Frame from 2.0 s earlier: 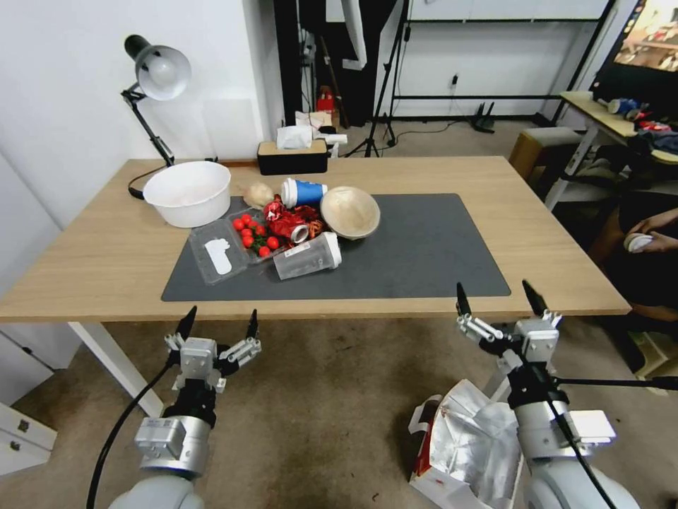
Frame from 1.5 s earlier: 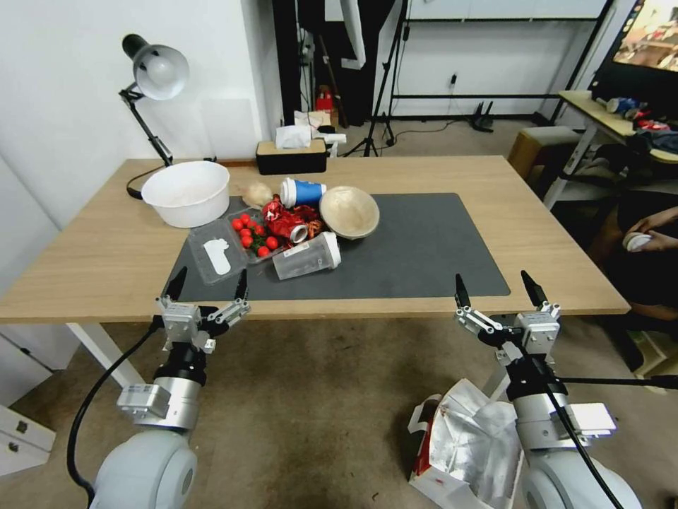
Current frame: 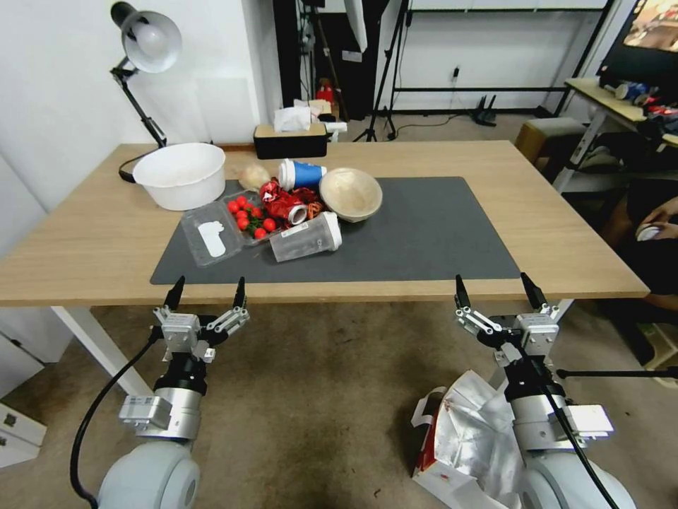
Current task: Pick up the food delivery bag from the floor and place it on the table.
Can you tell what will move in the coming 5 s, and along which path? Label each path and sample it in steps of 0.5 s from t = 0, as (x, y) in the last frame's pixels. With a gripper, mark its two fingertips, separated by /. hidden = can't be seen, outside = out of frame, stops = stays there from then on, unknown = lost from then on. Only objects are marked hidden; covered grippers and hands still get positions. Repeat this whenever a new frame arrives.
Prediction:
red and white delivery bag: (475, 443) (476, 441) (478, 439) (480, 437) (483, 435) (486, 433) (489, 431) (493, 430) (496, 428) (501, 425) (505, 423)

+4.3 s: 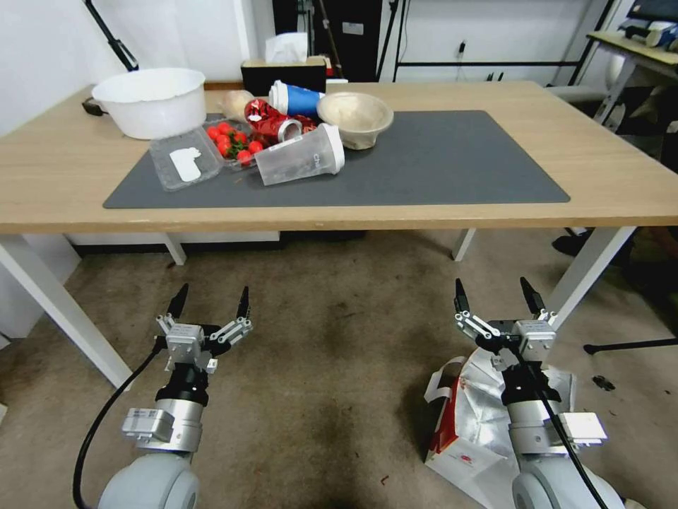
red and white delivery bag: (499, 426) (503, 424) (509, 421) (512, 418) (516, 415) (521, 412) stops
robot's right gripper: (520, 279)/(458, 281) (519, 281)/(457, 283) (518, 284)/(457, 285) (519, 284)/(458, 285) (517, 282)/(456, 284) (517, 278)/(456, 280) (518, 278)/(457, 279) (529, 273)/(467, 274) (564, 268)/(498, 267) (640, 290)/(567, 284) outside/(609, 304)

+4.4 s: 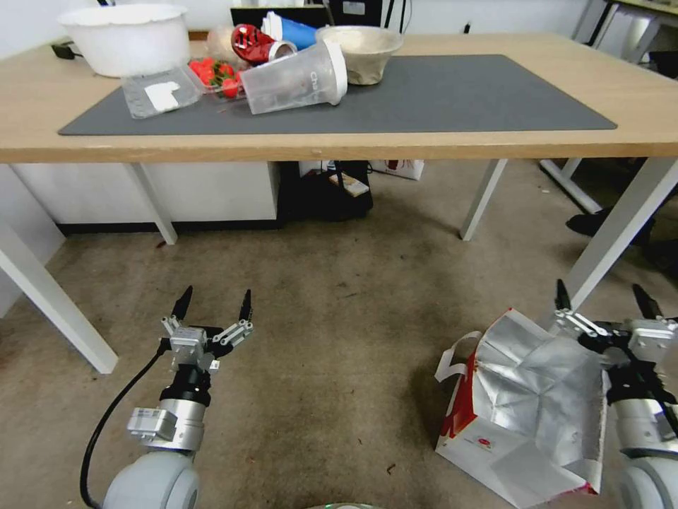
red and white delivery bag: (524, 409) (524, 409) (524, 409) (524, 409) (524, 409) (524, 409) (521, 408) (518, 406) (512, 403) (495, 393) (478, 384)
robot's right gripper: (626, 283)/(554, 279) outside/(607, 300) outside/(609, 321) (659, 355)/(595, 344) (623, 361)/(569, 351) (597, 359)/(572, 354) (584, 356)/(584, 356) (581, 346)/(580, 346) (562, 323)/(561, 323) (528, 288)/(528, 288) (505, 258)/(505, 258)

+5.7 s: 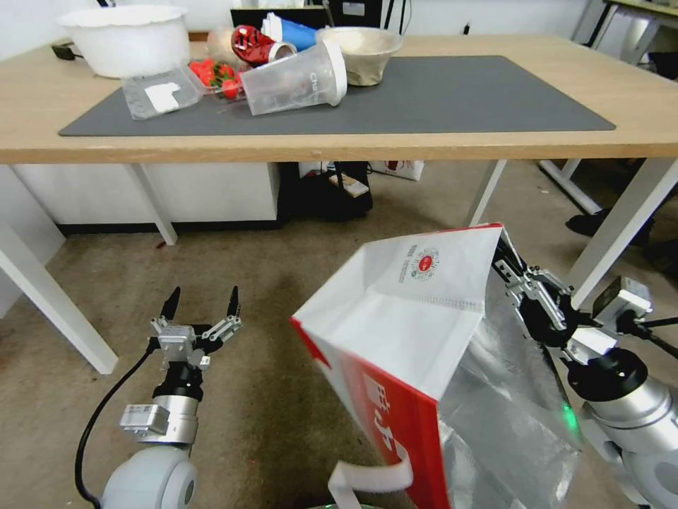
red and white delivery bag: (436, 373) (436, 384) (436, 394) (436, 403) (437, 405) stops
robot's right gripper: (486, 237)/(486, 237) (493, 258)/(493, 258) (497, 275)/(497, 276) (499, 283)/(499, 283) (502, 286)/(502, 286) (504, 289)/(504, 290) stops

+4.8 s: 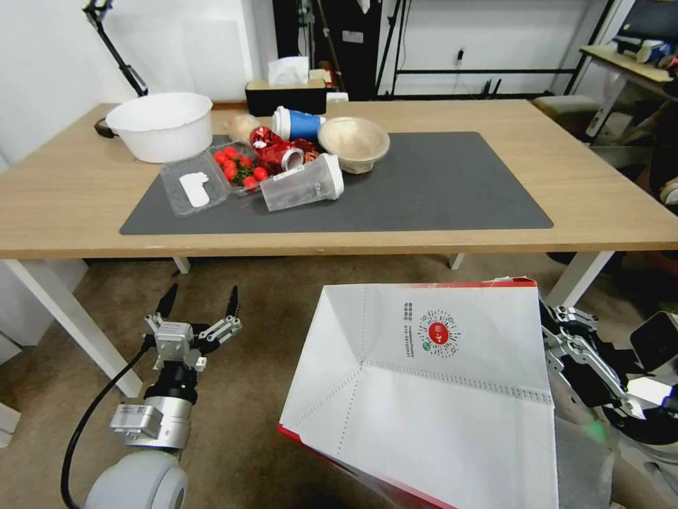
red and white delivery bag: (440, 407) (440, 407) (440, 408) (437, 410) (435, 411) (434, 412) (433, 413) (432, 413) (434, 398) (447, 344) (471, 271)
robot's right gripper: (505, 292)/(505, 293) (505, 294)/(505, 294) (505, 295)/(505, 295) (501, 298)/(501, 299) (499, 300)/(499, 300) (498, 301)/(498, 302) (496, 303)/(496, 303) (495, 302)/(495, 302) (509, 285)/(510, 286) (553, 202)/(553, 202) (587, 100)/(587, 100)

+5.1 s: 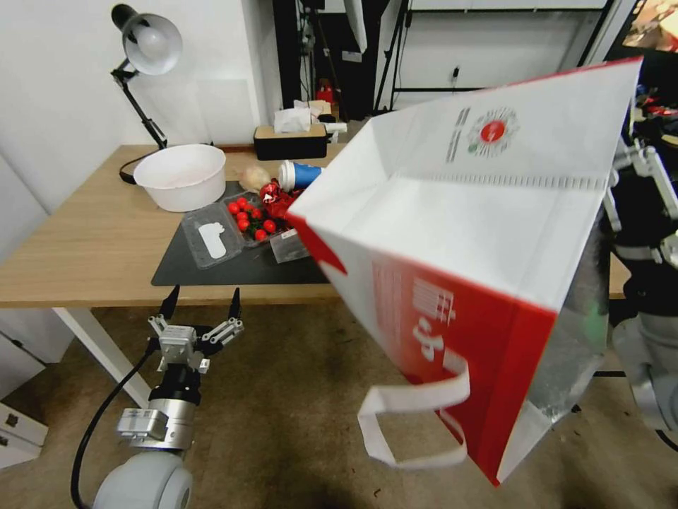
red and white delivery bag: (477, 257) (498, 233) (520, 209) (537, 191) (541, 183) (529, 176) (502, 166) (485, 162) stops
robot's left gripper: (180, 287)/(237, 290) (183, 288)/(240, 291) (185, 290)/(242, 293) (187, 291)/(244, 294) (189, 291)/(245, 295) (190, 293)/(246, 296) (191, 294)/(246, 297) (189, 295)/(245, 297) (188, 295)/(243, 297) (187, 299)/(243, 302) (191, 305)/(244, 308)
robot's right gripper: (596, 84)/(596, 84) (643, 25)/(643, 25) (665, 30)/(665, 30) (664, 65)/(664, 65) (655, 74)/(655, 73) (664, 71)/(652, 57) (672, 75)/(638, 48) (634, 109)/(589, 95) (595, 174)/(542, 170) (552, 250)/(497, 246) (517, 311)/(468, 308)

